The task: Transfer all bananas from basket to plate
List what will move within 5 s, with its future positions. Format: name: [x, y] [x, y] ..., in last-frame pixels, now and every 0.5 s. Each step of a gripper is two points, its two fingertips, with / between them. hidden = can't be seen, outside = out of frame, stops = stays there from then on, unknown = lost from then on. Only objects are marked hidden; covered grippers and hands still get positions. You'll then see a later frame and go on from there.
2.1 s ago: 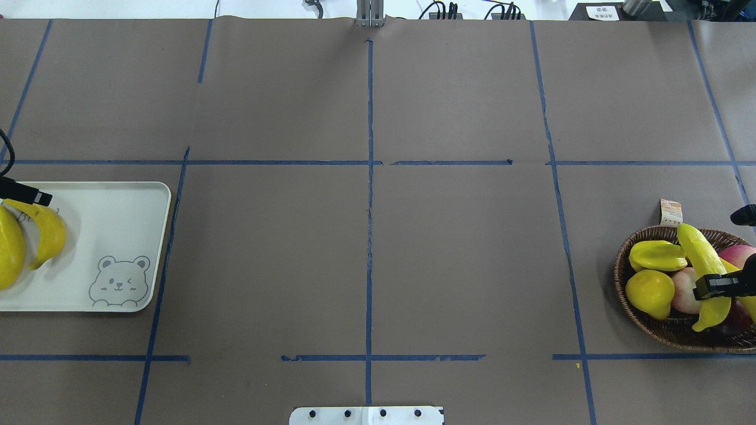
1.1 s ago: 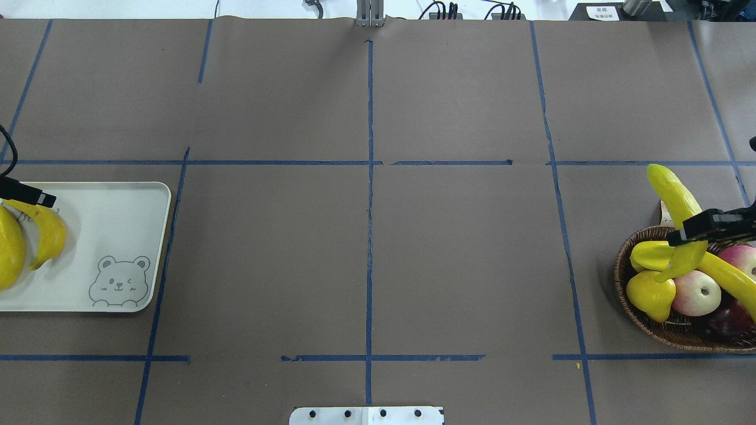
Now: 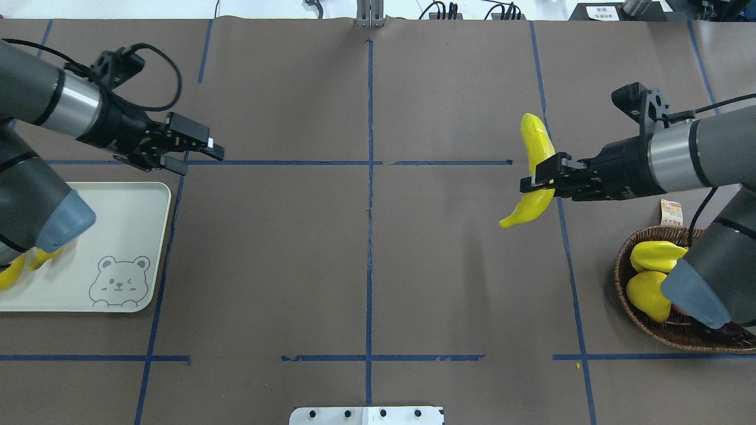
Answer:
yellow banana: [535, 172] [440, 198] [385, 219] [367, 230] [365, 233] [364, 236] [363, 236] [358, 235] [353, 233] [326, 216] [263, 186]
robot's left gripper: [186, 169]/[220, 155] [261, 178]/[298, 155] [308, 193]/[347, 168] [339, 206]/[378, 180] [354, 218]/[389, 196] [361, 217]/[387, 201] [364, 216]/[385, 203] [365, 215]/[380, 205] [359, 211]/[374, 201] [337, 194]/[352, 184] [275, 159]/[289, 148]
robot's right gripper: [520, 186]/[535, 192] [419, 211]/[434, 217] [360, 240]/[376, 245] [347, 248]/[363, 253] [345, 249]/[361, 253] [344, 252]/[360, 257] [342, 254]/[359, 259] [341, 254]/[357, 258] [338, 245]/[377, 256] [349, 235]/[391, 248] [388, 211]/[432, 228]

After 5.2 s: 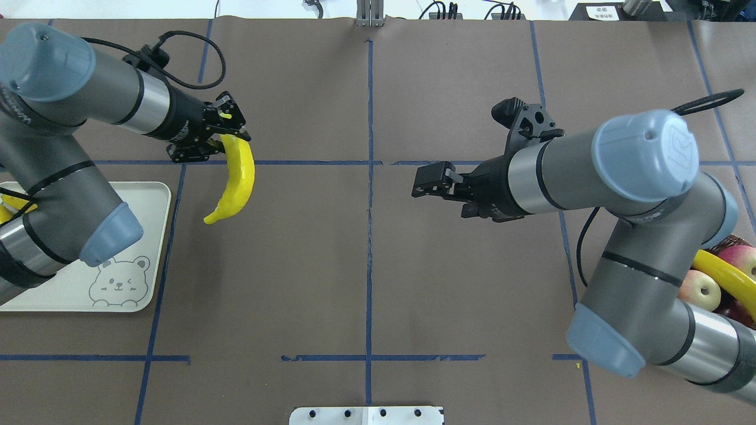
yellow banana: [236, 174] [175, 177] [89, 207] [76, 212] [68, 216] stops
robot's left gripper: [234, 152]/[247, 139] [153, 162]/[166, 150] [77, 185]/[91, 172] [51, 193]/[62, 179] [53, 194]/[63, 181] [44, 200]/[59, 181] [44, 201]/[71, 165] [64, 184]/[99, 151] [113, 211]/[157, 191] [168, 236]/[213, 224] [178, 239]/[223, 228]
robot's right gripper: [417, 191]/[462, 210] [495, 169]/[541, 183] [529, 166]/[575, 178] [531, 167]/[578, 179] [531, 167]/[578, 179] [531, 168]/[577, 180] [534, 166]/[581, 178] [579, 172]/[625, 180] [643, 205]/[691, 205] [710, 249]/outside [741, 283]/outside

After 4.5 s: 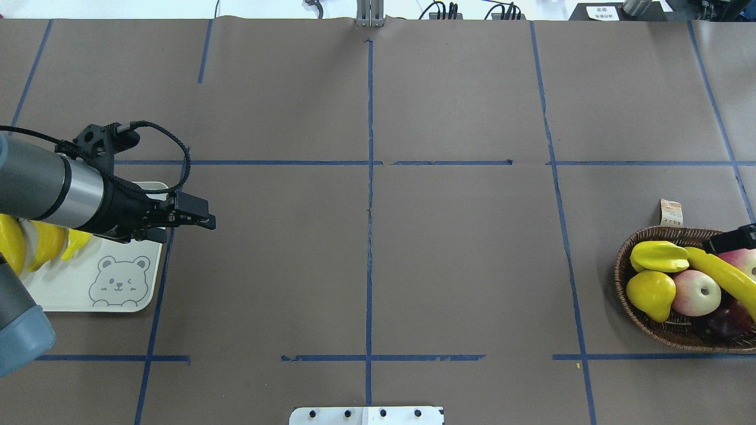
yellow banana: [729, 279] [729, 279] [729, 279] [729, 280] [729, 281] [728, 279] [731, 252] [707, 216] [637, 187] [563, 186] [493, 207]
robot's left gripper: [169, 237]/[214, 224] [178, 239]/[223, 228] [179, 241]/[224, 229] [179, 241]/[224, 230] [179, 241]/[224, 230] [179, 241]/[224, 230] [180, 240]/[225, 229] [196, 230]/[240, 219] [229, 220]/[274, 210] [249, 215]/[293, 205] [277, 211]/[322, 198]
robot's right gripper: [712, 250]/outside [740, 283]/outside [729, 308]/outside [729, 319]/outside [740, 315]/outside [742, 305]/outside [751, 281]/outside [710, 245]/[727, 235] [628, 198]/[646, 196] [526, 208]/[543, 209] [441, 245]/[456, 248]

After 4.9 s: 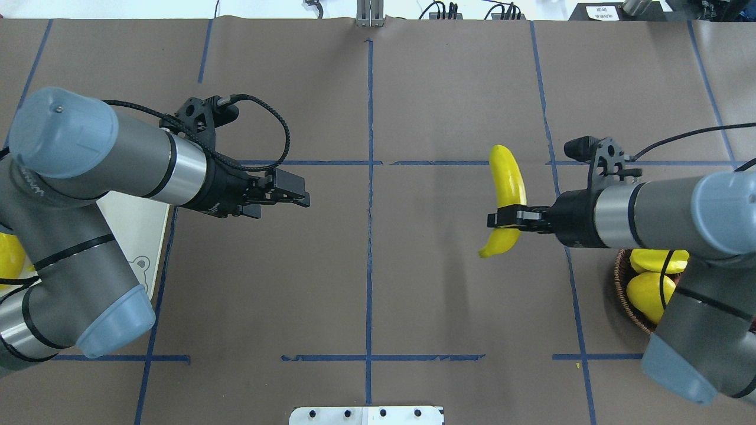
yellow banana: [506, 202] [413, 243] [394, 250] [385, 252] [382, 253] [382, 253] [382, 254] [379, 253] [363, 241] [350, 228] [309, 201]
robot's left gripper: [275, 211]/[320, 199] [313, 203]/[357, 185] [341, 210]/[383, 191] [356, 221]/[398, 204] [369, 223]/[404, 207] [378, 225]/[403, 214] [381, 227]/[400, 218] [381, 226]/[398, 218] [367, 213]/[384, 204] [344, 192]/[360, 182] [284, 162]/[299, 150]
robot's right gripper: [450, 240]/[466, 242] [381, 269]/[395, 270] [361, 274]/[376, 275] [360, 274]/[375, 275] [360, 274]/[375, 276] [360, 274]/[375, 275] [360, 273]/[375, 274] [349, 268]/[371, 270] [347, 263]/[380, 267] [353, 254]/[388, 258] [372, 239]/[413, 246]

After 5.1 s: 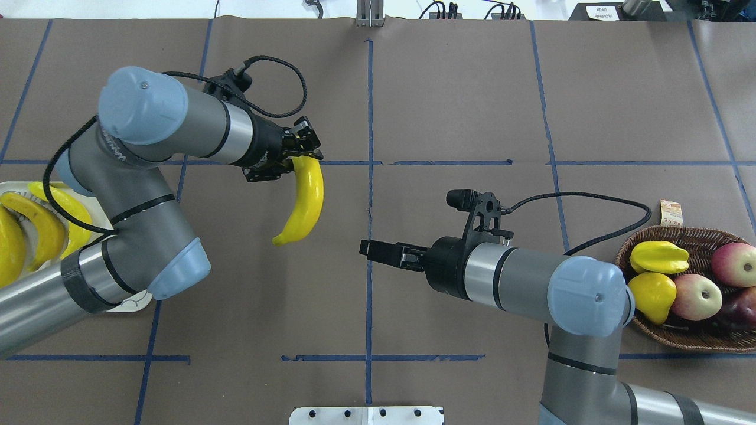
yellow banana: [304, 197] [237, 207] [169, 218] [102, 228] [99, 229] [95, 219] [90, 208] stops
robot's left gripper: [272, 160]/[287, 148] [200, 170]/[216, 157] [123, 187]/[139, 174] [81, 205]/[97, 192] [84, 206]/[100, 194] [81, 199]/[95, 187] [76, 184]/[90, 172] [59, 188]/[94, 162] [38, 185]/[81, 162] outside/[23, 164] outside
robot's right gripper: [381, 232]/[423, 240] [463, 184]/[509, 195] [546, 177]/[595, 176] [605, 176]/[653, 170] [608, 175]/[656, 168] [607, 174]/[655, 167] [607, 173]/[655, 166] [607, 173]/[656, 166] [622, 169]/[672, 163] [700, 169]/[750, 155] outside

